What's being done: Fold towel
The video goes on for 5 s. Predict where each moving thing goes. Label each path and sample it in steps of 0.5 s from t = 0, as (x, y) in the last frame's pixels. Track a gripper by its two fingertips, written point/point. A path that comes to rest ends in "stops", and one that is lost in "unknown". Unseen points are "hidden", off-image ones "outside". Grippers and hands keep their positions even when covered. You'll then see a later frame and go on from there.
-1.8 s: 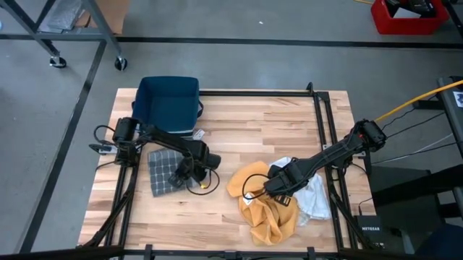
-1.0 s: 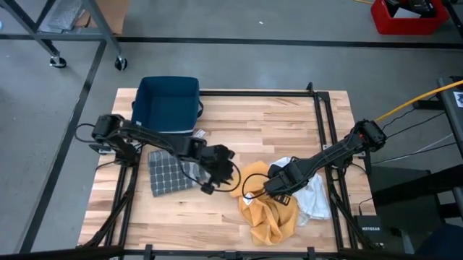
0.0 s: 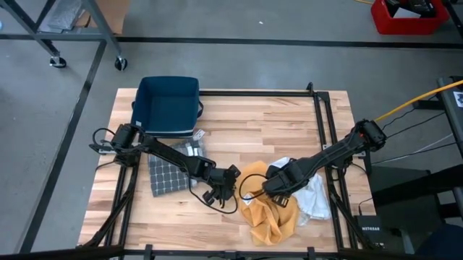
orange towel: (265, 205) (262, 206) (253, 204) (222, 193) (178, 174) (163, 170) (171, 177) (184, 179) (194, 182) stops
robot's left gripper: (235, 189)/(229, 195) (231, 183)/(231, 183) (223, 173)/(223, 173) (194, 160)/(194, 160) (145, 119)/(145, 119) (153, 145)/(153, 145) (177, 141)/(175, 150) (165, 151)/(164, 163) (178, 156)/(175, 168) (210, 179)/(207, 190) (239, 188)/(238, 199)
robot's right gripper: (283, 189)/(286, 182) (282, 188)/(286, 181) (293, 181)/(297, 175) (293, 183)/(298, 176) (293, 183)/(298, 176) (293, 183)/(298, 176) (291, 184)/(295, 177) (290, 184)/(295, 178) (285, 190)/(290, 183) (271, 195)/(275, 188) (262, 188)/(266, 182)

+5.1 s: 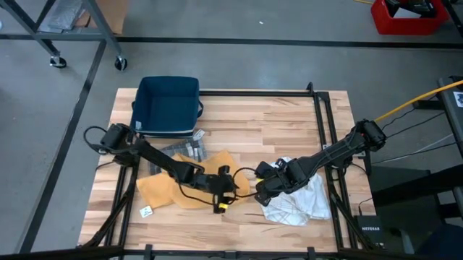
orange towel: (194, 182) (194, 182) (194, 182) (194, 182) (193, 181) (190, 183) (184, 173) (174, 157) (174, 161) (177, 162) (179, 160)
robot's left gripper: (239, 189)/(238, 199) (238, 194)/(237, 204) (233, 200)/(231, 210) (229, 199)/(227, 207) (229, 201)/(229, 201) (229, 191)/(229, 191) (202, 153)/(202, 153) (164, 121)/(164, 121) (166, 122)/(166, 122) (176, 125)/(176, 125) (178, 122)/(178, 122)
robot's right gripper: (261, 186)/(265, 180) (248, 181)/(253, 175) (235, 180)/(241, 174) (233, 180)/(238, 174) (233, 181)/(238, 175) (232, 178)/(237, 172) (233, 177)/(237, 170) (229, 167)/(234, 161) (204, 173)/(208, 167) (195, 182)/(197, 176) (187, 190)/(189, 183)

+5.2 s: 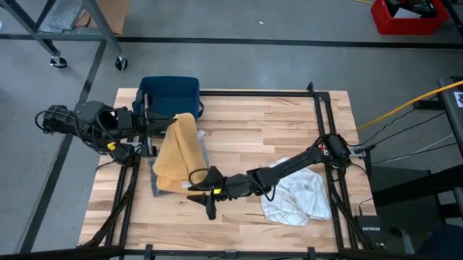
orange towel: (179, 159) (179, 159) (179, 159) (179, 158) (179, 158) (179, 157) (178, 155) (179, 156) (183, 152) (186, 149) (199, 148)
robot's left gripper: (178, 119)/(178, 119) (178, 120)/(178, 120) (178, 119)/(178, 119) (177, 118)/(177, 118) (178, 119)/(178, 119) (177, 118)/(177, 118) (176, 116)/(176, 116) (184, 118)/(184, 118) (180, 116)/(180, 116) (173, 110)/(173, 110) (174, 110)/(174, 110)
robot's right gripper: (186, 196)/(188, 188) (191, 178)/(195, 171) (187, 177)/(191, 170) (187, 179)/(190, 172) (187, 177)/(191, 171) (185, 174)/(189, 167) (184, 170)/(188, 164) (183, 169)/(187, 164) (184, 168)/(185, 167) (195, 159)/(195, 159) (231, 138)/(231, 138)

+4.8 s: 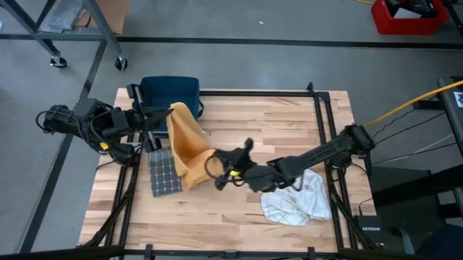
orange towel: (191, 149) (210, 146) (221, 137) (224, 139) (228, 141) (231, 144) (231, 144) (231, 144) (230, 141) (228, 136) (226, 134)
robot's left gripper: (173, 109)/(173, 109) (177, 113)/(177, 113) (185, 123)/(185, 123) (187, 124)/(187, 127) (187, 123)/(188, 130) (187, 136)/(187, 145) (189, 149)/(187, 156) (224, 154)/(225, 159) (232, 164)/(232, 169) (239, 161)/(241, 169) (240, 147)/(244, 155)
robot's right gripper: (213, 149)/(214, 149) (254, 123)/(254, 122) (279, 103)/(279, 103) (276, 104)/(276, 104) (276, 104)/(276, 104) (276, 104)/(276, 104) (276, 104)/(276, 104) (276, 104)/(276, 104) (266, 92)/(266, 92) (244, 87)/(244, 87) (242, 88)/(242, 88)

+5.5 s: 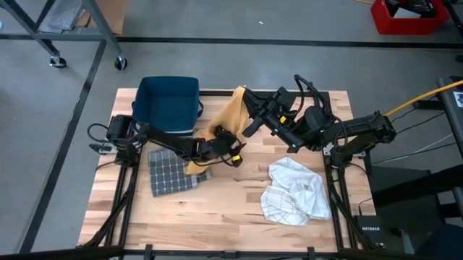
orange towel: (224, 132) (228, 131) (232, 131) (219, 122) (213, 112) (228, 95) (240, 77) (254, 68) (266, 58) (268, 53) (254, 64)
robot's left gripper: (242, 138)/(246, 144) (246, 155)/(246, 155) (241, 173)/(241, 173) (193, 148)/(193, 148) (154, 96)/(154, 96) (177, 60)/(177, 60) (184, 29)/(184, 29) (197, 8)/(197, 8) outside outside (188, 11)/(188, 11)
robot's right gripper: (241, 88)/(241, 88) (246, 83)/(246, 83) (257, 76)/(257, 76) (280, 63)/(280, 63) (301, 52)/(301, 52) (322, 41)/(322, 41) (338, 38)/(339, 38) (359, 32)/(359, 32) (375, 22)/(375, 22) (372, 28)/(372, 28) (338, 43)/(339, 43)

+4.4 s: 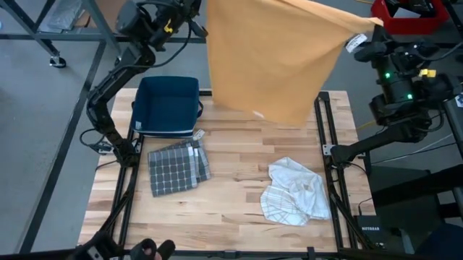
orange towel: (272, 51) (253, 61) (255, 75) (255, 89) (264, 78) (275, 61) (281, 49) (271, 54) (257, 72) (258, 74) (273, 55)
robot's left gripper: outside (192, 5)/(192, 5) (195, 31)/(195, 31) (199, 58)/(199, 58) (190, 12)/(190, 12) outside outside outside (189, 17)/(189, 17) (189, 10)/(189, 10) outside
robot's right gripper: (379, 23)/(379, 23) (344, 41)/(344, 41) (341, 44)/(341, 44) (335, 57)/(335, 57) (357, 35)/(357, 35) (392, 10)/(392, 11) (400, 4)/(400, 4) (372, 16)/(373, 16) (348, 32)/(348, 33) (350, 34)/(350, 34) outside

